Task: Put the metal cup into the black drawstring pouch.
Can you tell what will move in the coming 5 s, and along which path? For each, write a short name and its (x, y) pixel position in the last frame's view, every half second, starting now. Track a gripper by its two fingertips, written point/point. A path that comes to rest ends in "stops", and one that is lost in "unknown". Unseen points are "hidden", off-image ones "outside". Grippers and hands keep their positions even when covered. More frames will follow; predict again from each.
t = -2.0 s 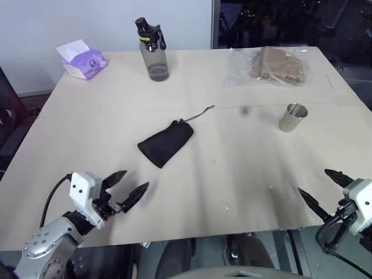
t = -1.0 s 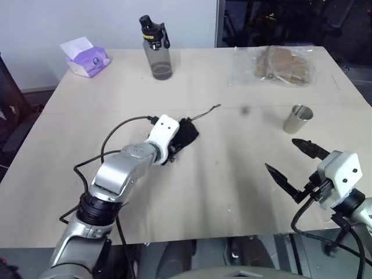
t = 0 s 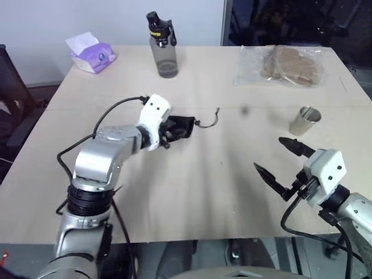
black drawstring pouch: (169, 125) (167, 126) (168, 126) (169, 126) (167, 125) (158, 123) (158, 123) (163, 125) (163, 132) (165, 132) (166, 131)
metal cup: (305, 121) (301, 120) (301, 120) (301, 120) (301, 120) (300, 120) (300, 119) (299, 119) (296, 118) (299, 119) (299, 119)
left gripper: (176, 123)/(187, 131) (179, 123)/(185, 127) (183, 121)/(187, 124) (187, 119)/(191, 122) (187, 120)/(190, 122) (176, 118)/(180, 120) (162, 117)/(173, 122) (167, 124)/(172, 127) (172, 119)/(176, 131) (171, 134)/(177, 141) (177, 137)/(182, 142)
right gripper: (253, 163)/(278, 138) (253, 162)/(278, 137) (254, 160)/(280, 137) (254, 161)/(279, 137) (253, 161)/(278, 136) (252, 158)/(278, 135) (250, 156)/(276, 133) (251, 157)/(277, 134) (252, 158)/(279, 136) (248, 156)/(274, 133) (246, 155)/(271, 133)

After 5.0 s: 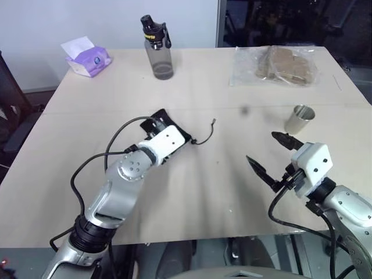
black drawstring pouch: (166, 131) (163, 126) (160, 121) (160, 121) (159, 119) (168, 114) (177, 109) (201, 119) (199, 119) (217, 100) (202, 118)
metal cup: (299, 119) (299, 119) (299, 119) (299, 119) (299, 119) (299, 120) (297, 120) (240, 122) (232, 123) (220, 130) (235, 129)
left gripper: (177, 137)/(182, 142) (179, 134)/(181, 137) (173, 128)/(176, 130) (175, 129)/(178, 131) (173, 125)/(175, 127) (181, 115)/(183, 117) (191, 105)/(193, 108) (220, 115)/(220, 117) (220, 115)/(221, 117) (223, 114)/(223, 117) (218, 108)/(219, 111)
right gripper: (246, 155)/(271, 133) (245, 163)/(269, 138) (246, 165)/(269, 139) (246, 164)/(269, 137) (268, 146)/(293, 124) (286, 130)/(304, 115) (292, 124)/(305, 115) (237, 123)/(248, 121) (229, 123)/(239, 123) (216, 131)/(226, 128) (232, 130)/(243, 130)

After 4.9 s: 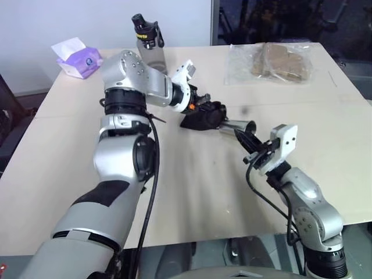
black drawstring pouch: (203, 115) (194, 128) (199, 126) (202, 113) (201, 112) (190, 119) (180, 129) (173, 138) (179, 133) (182, 122) (188, 120)
metal cup: (238, 128) (223, 134) (216, 138) (208, 126) (208, 125) (206, 130) (201, 137) (193, 144) (189, 141) (187, 130) (190, 124)
left gripper: (220, 105)/(221, 108) (211, 122)/(211, 125) (217, 123)/(217, 126) (219, 119)/(219, 121) (221, 116)/(221, 119) (213, 119)/(213, 122) (205, 126)/(204, 129) (198, 132)/(198, 135) (200, 132)/(200, 135) (200, 123)/(200, 126) (205, 117)/(205, 120)
right gripper: (234, 130)/(245, 128) (223, 133)/(232, 134) (217, 137)/(224, 138) (202, 130)/(209, 127) (203, 127)/(209, 125) (202, 132)/(207, 130) (200, 140)/(204, 137) (195, 146)/(198, 143) (189, 144)/(194, 141) (183, 136)/(190, 132) (187, 128)/(193, 125)

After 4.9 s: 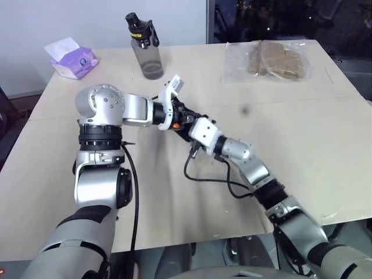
black drawstring pouch: (187, 119) (191, 125) (185, 120) (187, 120) (215, 113) (232, 110) (232, 111) (229, 112) (222, 115) (190, 99) (188, 112)
metal cup: (190, 124) (193, 127) (187, 122) (190, 122) (217, 113) (234, 110) (233, 112) (230, 114) hidden hidden hidden
left gripper: (205, 117)/(205, 120) (207, 118)/(207, 121) (200, 109)/(200, 112) (201, 108)/(202, 111) (213, 98)/(218, 104) (219, 89)/(229, 97) (228, 82)/(239, 92) (242, 86)/(244, 89) (221, 103)/(222, 106) (192, 82)/(194, 87) (184, 107)/(199, 121)
right gripper: (186, 128)/(192, 124) (194, 132)/(201, 126) (205, 146)/(221, 127) (210, 125)/(220, 115) (226, 81)/(232, 77) (238, 57)/(241, 56) (242, 56)/(244, 54) (245, 54)/(248, 52) (273, 45)/(275, 43) (274, 56)/(278, 53) (273, 136)/(291, 123)

